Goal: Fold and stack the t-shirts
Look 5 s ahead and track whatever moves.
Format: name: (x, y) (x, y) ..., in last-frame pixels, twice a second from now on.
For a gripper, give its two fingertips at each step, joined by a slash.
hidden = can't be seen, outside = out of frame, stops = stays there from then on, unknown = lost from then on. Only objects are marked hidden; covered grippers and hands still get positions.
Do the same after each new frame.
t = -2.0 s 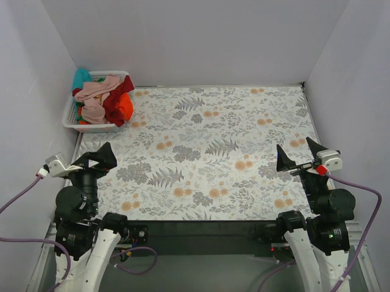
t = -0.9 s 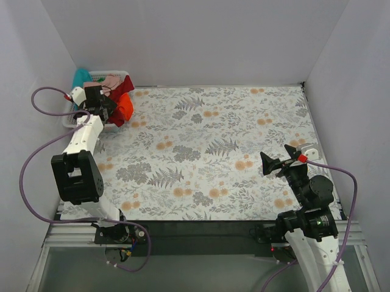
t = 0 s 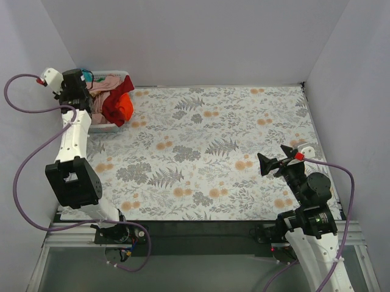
pink printed t-shirt: (97, 96) (102, 86) (165, 93) (216, 144) (166, 98) (191, 141) (195, 146) stops
robot's left gripper: (72, 98)/(74, 96) (94, 39)/(97, 37) (200, 41)/(202, 41) (210, 87)/(212, 88) (161, 39)/(164, 39) (236, 116)/(246, 117) (199, 128)/(216, 125) (136, 150)/(152, 140) (127, 160)/(143, 151) stops
robot's right gripper: (258, 152)/(279, 145) (257, 153)/(278, 145) (259, 150)/(280, 144) (264, 146)/(287, 139) (264, 145)/(287, 139) (264, 146)/(286, 139) (250, 145)/(269, 140) (202, 156)/(214, 148) (168, 162)/(174, 151) (162, 153)/(165, 148) (165, 146)/(165, 146)

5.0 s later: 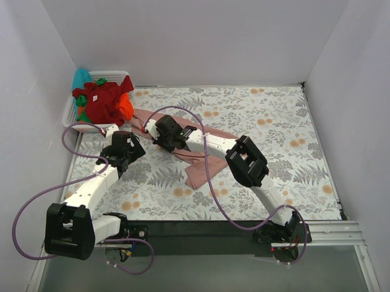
robot's left gripper: (124, 160)/(140, 150) (126, 160)/(142, 150) (133, 155)/(148, 146) (143, 143)/(154, 134) (152, 142)/(153, 141) (149, 159)/(150, 158) (151, 180)/(155, 176) (138, 167)/(149, 158) (144, 153)/(154, 149) (147, 151)/(152, 149) (134, 152)/(136, 151)
robot's right gripper: (165, 146)/(165, 146) (220, 96)/(220, 96) (227, 109)/(239, 103) (217, 131)/(229, 127) (223, 137)/(234, 135) (245, 123)/(245, 123) (257, 105)/(266, 105) (221, 158)/(230, 156) (215, 171)/(224, 168) stops

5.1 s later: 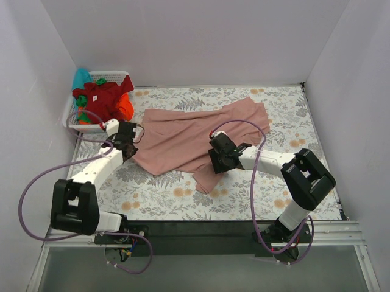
pink printed t-shirt: (199, 141) (202, 143) (202, 144) (203, 137) (204, 130) (204, 131) (204, 131) (204, 131) (204, 131) (204, 131) (207, 134)
robot's left gripper: (126, 154)/(129, 152) (118, 173)/(120, 169) (146, 170)/(155, 163) (152, 158)/(159, 153) (149, 153)/(157, 146) (128, 167)/(143, 157) stops
robot's right gripper: (217, 170)/(225, 167) (245, 170)/(253, 170) (237, 165)/(247, 164) (242, 152)/(247, 152) (246, 133)/(254, 133) (218, 152)/(227, 150) (216, 157)/(225, 156) (216, 157)/(223, 156) (220, 155)/(220, 155) (223, 157)/(224, 157) (255, 161)/(255, 161)

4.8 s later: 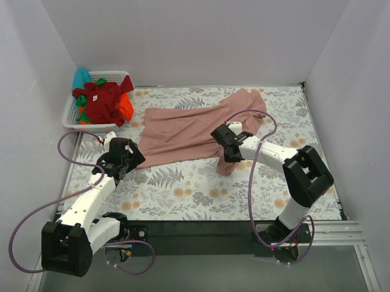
pink printed t-shirt: (204, 131) (211, 140) (212, 142) (212, 143) (212, 143) (212, 143) (214, 124) (226, 99) (222, 129) (215, 169) (209, 173)
robot's left gripper: (126, 167)/(141, 157) (127, 168)/(141, 159) (134, 183)/(148, 173) (139, 192)/(153, 182) (143, 194)/(156, 185) (149, 190)/(150, 189) (136, 146)/(137, 145) (111, 76)/(112, 75) (64, 66)/(66, 65) (137, 103)/(138, 102) (146, 124)/(147, 123)
robot's right gripper: (236, 159)/(236, 159) (288, 174)/(288, 174) (284, 178)/(284, 178) (280, 173)/(280, 173) (277, 172)/(277, 172) (277, 172)/(277, 172) (287, 146)/(287, 146) (349, 60)/(349, 60) outside (307, 81)/(307, 81) (275, 110)/(275, 110)

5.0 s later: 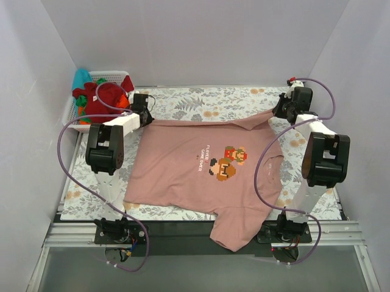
pink printed t-shirt: (208, 173) (208, 170) (209, 157) (208, 155) (207, 157) stops
robot's left gripper: (146, 122)/(147, 121) (146, 116)/(147, 115) (144, 108)/(145, 107) (143, 111)/(144, 110) (143, 110)/(144, 109) (142, 119)/(144, 118) (143, 128)/(144, 127) (139, 130)/(145, 126) (140, 121)/(147, 117) (145, 124)/(151, 120) (145, 124)/(149, 121)
robot's right gripper: (274, 110)/(274, 110) (276, 101)/(276, 101) (274, 89)/(274, 89) (273, 100)/(273, 100) (276, 115)/(276, 115) (277, 132)/(277, 132) (273, 151)/(273, 151) (269, 139)/(277, 143) (266, 126)/(272, 129) (265, 122)/(269, 124) (274, 120)/(274, 120)

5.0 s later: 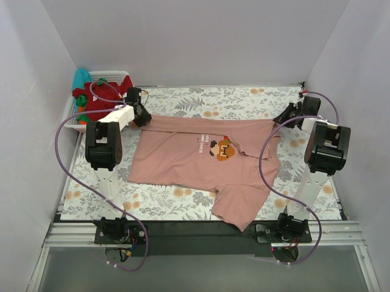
robot's left gripper: (145, 124)/(149, 121) (145, 122)/(151, 118) (142, 128)/(155, 118) (135, 144)/(150, 134) (134, 152)/(149, 143) (133, 150)/(148, 142) (135, 148)/(150, 139) (145, 126)/(158, 118) (146, 126)/(158, 119) (146, 125)/(157, 119) (146, 122)/(157, 115)
robot's right gripper: (275, 120)/(275, 120) (275, 116)/(275, 116) (270, 117)/(275, 119) (267, 144)/(271, 146) (267, 148)/(267, 148) (272, 149)/(272, 149) (265, 157)/(271, 160) (275, 120)/(279, 124) (273, 116)/(276, 120) (275, 121)/(275, 121) (278, 116)/(278, 116)

